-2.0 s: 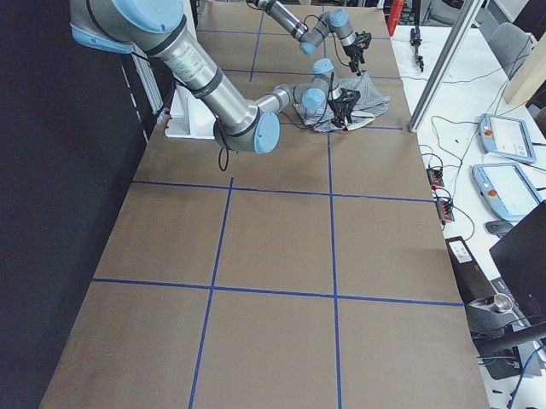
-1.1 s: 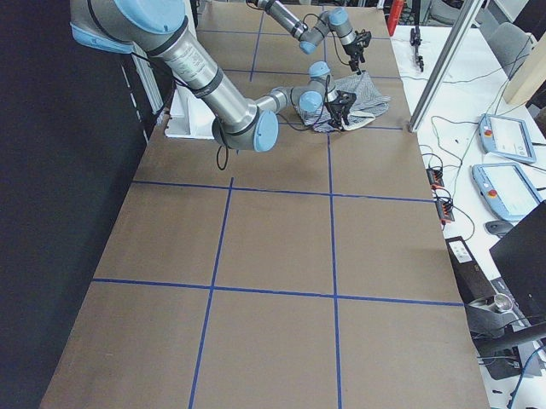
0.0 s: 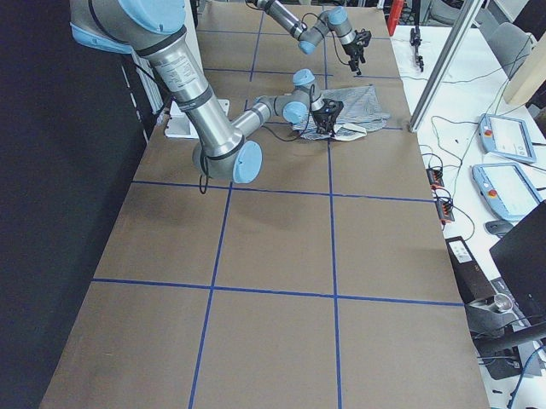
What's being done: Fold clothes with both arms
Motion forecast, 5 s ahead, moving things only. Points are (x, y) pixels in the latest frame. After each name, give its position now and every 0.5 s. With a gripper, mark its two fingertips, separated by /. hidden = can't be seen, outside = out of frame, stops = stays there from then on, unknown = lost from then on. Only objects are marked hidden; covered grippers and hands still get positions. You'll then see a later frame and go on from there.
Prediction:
striped shirt: (343, 114) (338, 119) (332, 125) (330, 126) (330, 126) stops
robot's right gripper: (333, 136)/(333, 137) (318, 148)/(317, 149) (316, 151)/(314, 153) (308, 135)/(303, 148) (287, 127)/(286, 140) (274, 127)/(276, 137) (276, 133)/(277, 137) (282, 134)/(282, 135) (282, 139)/(282, 139) (272, 143)/(272, 144) (271, 132)/(271, 141)

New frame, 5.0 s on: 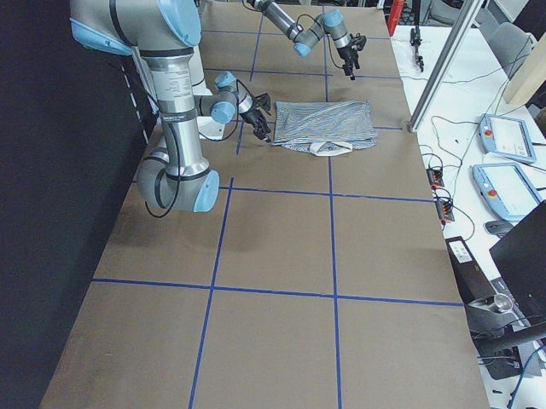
robot's right gripper: (270, 134)/(270, 142) (288, 125)/(289, 138) (302, 131)/(303, 143) (302, 138)/(303, 149) (306, 146)/(309, 156) (311, 153)/(315, 163) (320, 137)/(322, 148) (326, 132)/(328, 142) (327, 135)/(329, 145) (330, 141)/(332, 150) (341, 155)/(345, 164)

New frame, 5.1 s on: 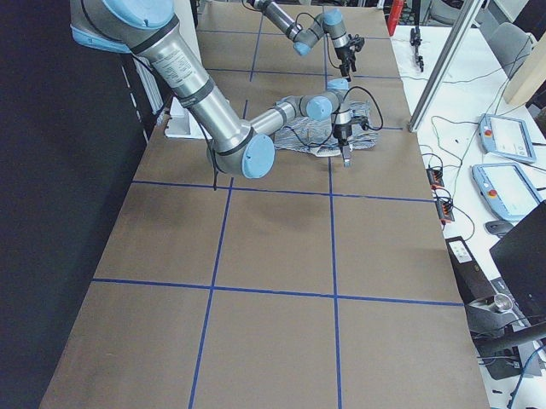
robot's left gripper: (354, 74)/(349, 83) (355, 73)/(349, 82) (356, 71)/(350, 80) (356, 70)/(350, 79) (356, 70)/(350, 78) (355, 69)/(349, 78) (351, 71)/(345, 78) (330, 75)/(326, 80) (302, 84)/(300, 88) (286, 97)/(288, 101) (281, 103)/(282, 105)
robot's right gripper: (343, 158)/(347, 167) (347, 148)/(350, 160) (350, 131)/(350, 145) (353, 130)/(352, 142) (354, 135)/(354, 148) (361, 147)/(364, 159) (363, 153)/(367, 166) (342, 140)/(341, 157) (314, 128)/(309, 147) (309, 126)/(303, 145) (309, 126)/(303, 145)

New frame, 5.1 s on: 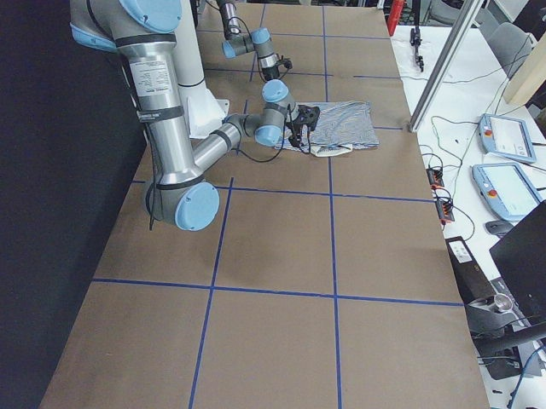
robot's right gripper: (309, 126)/(303, 145) (308, 127)/(302, 146) (308, 127)/(302, 146) (308, 127)/(302, 146) (304, 125)/(297, 143) (294, 124)/(285, 138) (289, 129)/(279, 140) (288, 132)/(279, 142) (289, 134)/(280, 143) (289, 135)/(281, 143) (286, 139)/(285, 140)

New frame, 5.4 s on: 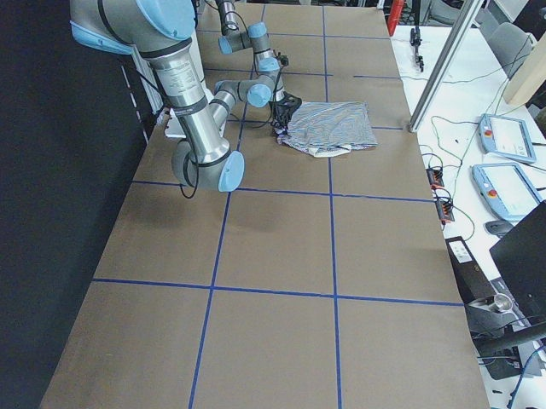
striped shirt: (327, 127) (308, 122) (296, 120) (300, 120) (302, 121) stops
robot's left gripper: (276, 102)/(276, 102) (265, 79)/(265, 79) (260, 65)/(260, 65) (282, 70)/(282, 70) (304, 79)/(305, 79) (314, 89)/(314, 89) (317, 95)/(317, 95) (322, 87)/(323, 91) (329, 73)/(327, 81) stops
robot's right gripper: (287, 132)/(286, 133) (278, 110)/(277, 111) (266, 98)/(265, 99) (287, 102)/(286, 103) (310, 112)/(310, 113) (317, 121)/(316, 122) (317, 126)/(317, 127) (320, 120)/(317, 125) (313, 107)/(308, 120) (302, 112)/(300, 123) (308, 117)/(306, 129)

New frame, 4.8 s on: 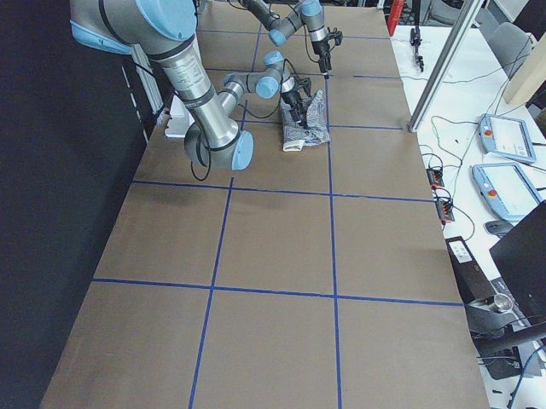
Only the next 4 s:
robot's left gripper: (330, 72)/(327, 80) (330, 72)/(327, 80) (329, 72)/(327, 80) (326, 78)/(324, 87) (318, 95)/(319, 104) (320, 98)/(320, 109) (330, 87)/(330, 98) (340, 72)/(338, 83) (342, 69)/(338, 78)
robot's right gripper: (304, 114)/(302, 126) (319, 122)/(318, 133) (347, 126)/(345, 138) (362, 117)/(361, 130) (358, 120)/(357, 135) (357, 121)/(356, 136) (357, 121)/(356, 136) (350, 117)/(349, 132) (318, 112)/(315, 126)

